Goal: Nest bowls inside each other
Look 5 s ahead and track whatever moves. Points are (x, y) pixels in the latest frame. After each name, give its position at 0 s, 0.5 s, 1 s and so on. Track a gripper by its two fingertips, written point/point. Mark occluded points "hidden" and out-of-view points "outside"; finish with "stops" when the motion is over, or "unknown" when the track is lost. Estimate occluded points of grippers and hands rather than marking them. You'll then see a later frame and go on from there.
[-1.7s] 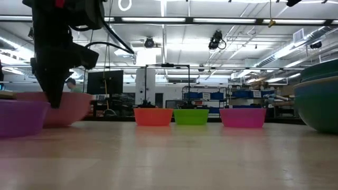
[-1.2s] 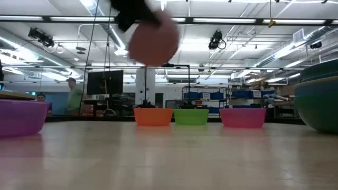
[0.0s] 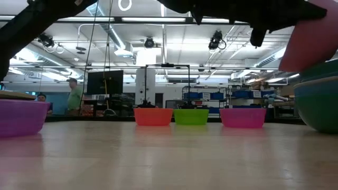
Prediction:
large light pink bowl: (314, 33) (327, 58) (332, 69) stops
small lime green bowl: (191, 117) (191, 117) (191, 117) (191, 117) (191, 117) (191, 117) (191, 117) (191, 117) (192, 116) (194, 115) (241, 59)
robot's left gripper: (328, 13)/(328, 13) (330, 15)/(335, 8) (316, 25)/(320, 19) outside outside outside outside outside outside outside (129, 1)/outside
robot's right gripper: outside outside outside outside (212, 20)/(215, 23) (202, 93)/(205, 92) (199, 106)/(203, 105) (201, 112)/(205, 111) (205, 120)/(208, 119) (203, 119)/(203, 119) (234, 69)/(234, 69)

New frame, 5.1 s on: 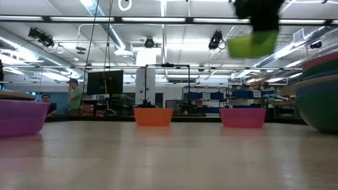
small lime green bowl: (252, 45) (320, 10) (328, 47) (332, 60) (333, 63) hidden hidden hidden hidden hidden hidden
robot's left gripper: (129, 1)/outside (136, 24)/(136, 22) (141, 49)/(140, 48) (147, 44)/(147, 43) (148, 49)/(149, 48) (147, 89)/(146, 90) (139, 105)/(138, 107) (144, 115)/(143, 117) (148, 109)/(148, 109) (147, 109)/(147, 110) (150, 105)/(148, 108)
robot's right gripper: (251, 54)/(251, 54) (330, 20)/(330, 20) outside outside (331, 44)/(331, 47) outside outside stops

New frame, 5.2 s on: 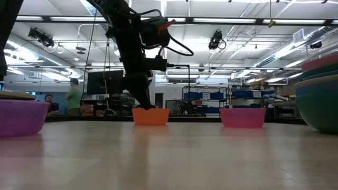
small orange bowl: (151, 117) (185, 72) (219, 27) (260, 4) (315, 23) (317, 26) (317, 41) hidden hidden hidden hidden
robot's left gripper: (148, 107)/(147, 110) (146, 121)/(146, 122) (221, 33)/(221, 33) outside outside outside outside outside (253, 61)/(254, 61) (216, 90)/(214, 91) (229, 85)/(225, 89)

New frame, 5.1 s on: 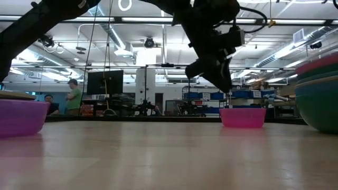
small magenta bowl: (243, 118) (243, 118) (240, 112) (247, 91) (275, 39) (306, 12) (310, 17) (314, 22) (316, 31) (314, 37) (312, 40)
robot's left gripper: (231, 88)/(227, 92) (238, 103)/(235, 108) (236, 122)/(234, 127) (246, 103)/(246, 103) (280, 50)/(280, 51) outside outside outside outside outside (334, 10)/(336, 6)

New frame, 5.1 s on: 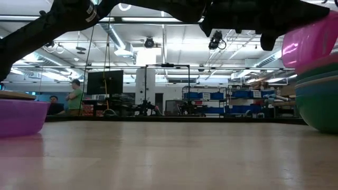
robot's left gripper: (332, 11)/(334, 6) (333, 14)/(337, 6) (324, 16)/(328, 8) outside outside outside outside outside outside stops
robot's right gripper: outside outside outside outside outside (115, 55)/(118, 66) (73, 58)/(77, 68) (49, 102)/(57, 107) (43, 98)/(52, 104) (38, 93)/(55, 105) (32, 92)/(51, 104)

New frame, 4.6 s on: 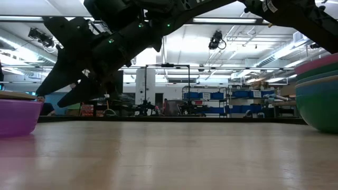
small purple bowl: (6, 118) (6, 118) (9, 118) (14, 119) (32, 117) (97, 83) (230, 0) (288, 23) (311, 38) (319, 49) (326, 59)
robot's right gripper: (39, 95)/(57, 105) (32, 93)/(52, 104) (33, 109)/(52, 118) (29, 109)/(49, 118) (48, 116)/(52, 117) (107, 82)/(107, 82) (225, 9)/(225, 9) (289, 35)/(289, 35) (301, 51)/(301, 51) (323, 56)/(323, 56) outside

